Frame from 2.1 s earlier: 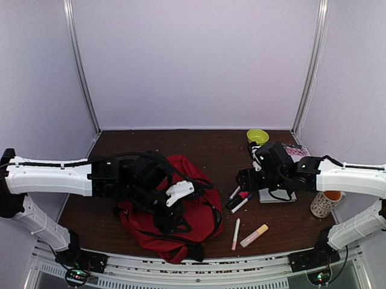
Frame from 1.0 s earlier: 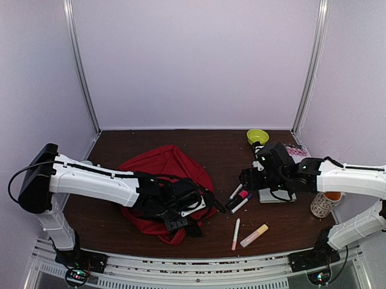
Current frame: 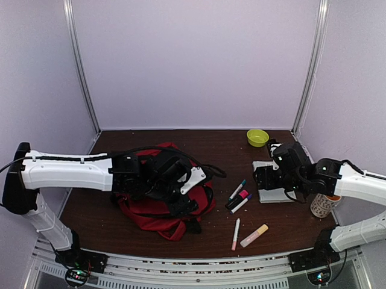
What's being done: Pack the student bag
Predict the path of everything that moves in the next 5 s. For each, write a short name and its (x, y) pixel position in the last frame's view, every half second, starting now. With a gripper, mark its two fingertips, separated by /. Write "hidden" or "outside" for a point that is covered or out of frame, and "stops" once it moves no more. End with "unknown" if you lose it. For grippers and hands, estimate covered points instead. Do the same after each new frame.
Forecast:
white book with pink flowers: (297, 163) (297, 163) (297, 163) (297, 163) (297, 163) (297, 163) (296, 161) (294, 159) (289, 155) (287, 158) (283, 161)
left gripper: (191, 214)/(198, 207) (220, 208)/(228, 201) (243, 201)/(253, 193) (253, 197)/(263, 190) (247, 204)/(259, 195) (243, 206)/(255, 197) stops
right gripper: (253, 175)/(257, 185) (274, 175)/(275, 184) (288, 179)/(286, 187) (286, 178)/(284, 186) (291, 165)/(298, 179) (292, 163)/(300, 184) (291, 161)/(296, 183) (291, 163)/(294, 180) (293, 162)/(296, 174) (294, 167)/(296, 177) (294, 173)/(296, 180)

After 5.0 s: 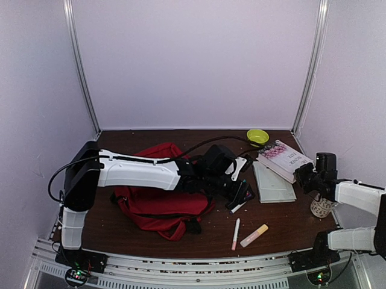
white book with pink flowers: (284, 161) (268, 169) (256, 180) (248, 182) (246, 182) (247, 182) (247, 182) (250, 179) (249, 170) (247, 156) (247, 159)
left gripper: (242, 205)/(254, 196) (236, 201)/(247, 191) (228, 200)/(238, 190) (223, 186)/(231, 176) (218, 189)/(227, 179) (219, 189)/(227, 179) (220, 189)/(228, 179) (220, 190)/(229, 175) (216, 183)/(225, 173) (190, 180)/(200, 169) (179, 194)/(191, 185)
right gripper: (294, 172)/(297, 179) (284, 179)/(288, 185) (275, 192)/(280, 197) (272, 194)/(277, 198) (271, 192)/(276, 197) (267, 182)/(281, 195) (260, 179)/(274, 192) (260, 179)/(270, 188) (261, 171)/(270, 179) (262, 159)/(271, 166) (262, 161)/(271, 169)

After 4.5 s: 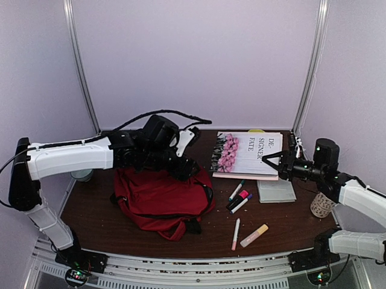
white book with pink flowers: (247, 155) (247, 159) (248, 162) (249, 165) (249, 165) (249, 166) (252, 168) (248, 176) (226, 188) (207, 182) (191, 187)
left gripper: (188, 179)/(198, 169) (179, 195)/(190, 186) (170, 211)/(183, 203) (163, 224)/(176, 217) (164, 219)/(170, 215) (155, 204)/(159, 202) (149, 187)/(153, 184) (150, 166)/(154, 164) (158, 154)/(162, 151) (154, 158)/(158, 155) (167, 163)/(171, 160)
right gripper: (262, 158)/(271, 166) (262, 162)/(271, 169) (262, 165)/(271, 172) (262, 167)/(271, 175) (263, 168)/(271, 175) (264, 169)/(273, 176) (269, 171)/(277, 178) (267, 177)/(275, 184) (245, 186)/(254, 194) (221, 179)/(230, 187) (204, 184)/(213, 192)

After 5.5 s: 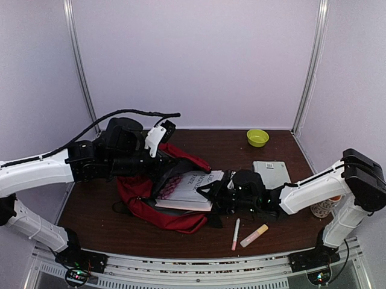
white book with pink flowers: (188, 190) (183, 187) (178, 183) (174, 182) (178, 184) (180, 188) (183, 191) (185, 194) (187, 198) stops
left gripper: (169, 165)/(173, 162) (168, 163)/(172, 160) (166, 163)/(170, 160) (165, 164)/(169, 161) (163, 165)/(167, 162) (163, 168)/(168, 163) (162, 171)/(168, 164) (162, 174)/(169, 166) (161, 177)/(170, 167) (169, 186)/(179, 174) (191, 194)/(202, 182)
right gripper: (197, 190)/(205, 197) (186, 189)/(195, 196) (180, 184)/(189, 192) (175, 182)/(185, 191) (182, 179)/(193, 190) (200, 178)/(209, 189) (218, 178)/(225, 188) (237, 177)/(241, 187) (255, 177)/(257, 186) (265, 177)/(265, 186) (266, 176)/(267, 185)

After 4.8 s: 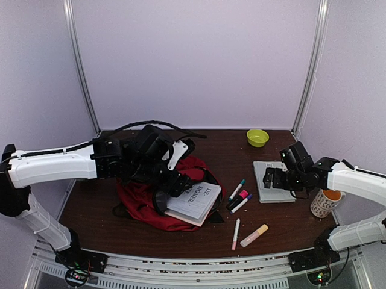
white book with pink flowers: (189, 199) (189, 199) (189, 199) (189, 199) (189, 199) (189, 199) (189, 199) (189, 199) (189, 199) (187, 202) (184, 206)
grey notebook: (274, 181) (274, 181) (274, 181) (272, 180) (270, 179) (267, 179) (267, 179) (265, 180) (263, 181) (261, 187) (259, 195)
black highlighter with pink cap: (237, 199) (237, 199) (237, 199) (237, 199) (237, 199) (237, 199) (237, 200) (237, 200) (237, 200) (234, 206) (228, 214)
white marker with purple cap: (241, 204) (241, 204) (241, 204) (241, 204) (241, 204) (241, 204) (241, 204) (240, 204) (240, 205) (238, 211) (236, 219)
left gripper: (180, 196)/(191, 183) (213, 190)/(223, 179) (244, 185)/(252, 177) (252, 191)/(259, 184) (260, 196)/(266, 191) (257, 187)/(262, 182) (250, 173)/(256, 168) (250, 173)/(256, 169) (249, 181)/(254, 177) (251, 188)/(258, 185) (254, 195)/(263, 192)
right gripper: (264, 177)/(265, 187) (271, 173)/(271, 182) (277, 171)/(276, 179) (273, 178)/(279, 184) (269, 185)/(281, 189) (267, 186)/(281, 191) (271, 183)/(285, 188) (268, 185)/(283, 190) (263, 187)/(279, 192) (263, 193)/(278, 197) (264, 201)/(278, 202)

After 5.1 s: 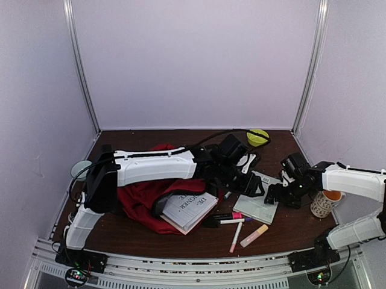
grey notebook: (259, 197) (259, 197) (259, 197) (258, 197) (258, 197) (258, 195) (252, 194) (241, 196) stops
black highlighter with pink cap: (227, 216) (228, 217) (228, 218) (228, 219) (229, 220) (229, 220) (227, 223) (226, 226) stops
white marker with purple cap: (235, 221) (235, 222) (235, 224) (235, 226) (235, 227) (235, 227) (234, 232) (233, 238) stops
white pen with pink cap: (236, 237) (235, 239) (235, 240) (234, 242) (234, 243) (234, 243) (233, 245) stops
left gripper: (255, 197)/(264, 193) (252, 201)/(259, 198) (249, 206)/(255, 203) (248, 205)/(253, 203) (247, 202)/(252, 200) (248, 193)/(254, 191) (246, 183)/(252, 181) (248, 184)/(254, 177) (241, 183)/(248, 178) (230, 180)/(237, 179) (228, 186)/(236, 186)
right gripper: (264, 202)/(278, 203) (263, 199)/(277, 202) (261, 196)/(276, 202) (261, 197)/(276, 203) (262, 198)/(276, 204) (262, 199)/(276, 205) (249, 203)/(263, 210) (227, 201)/(238, 208) (233, 201)/(243, 208) (245, 205)/(255, 212) (242, 205)/(254, 212)

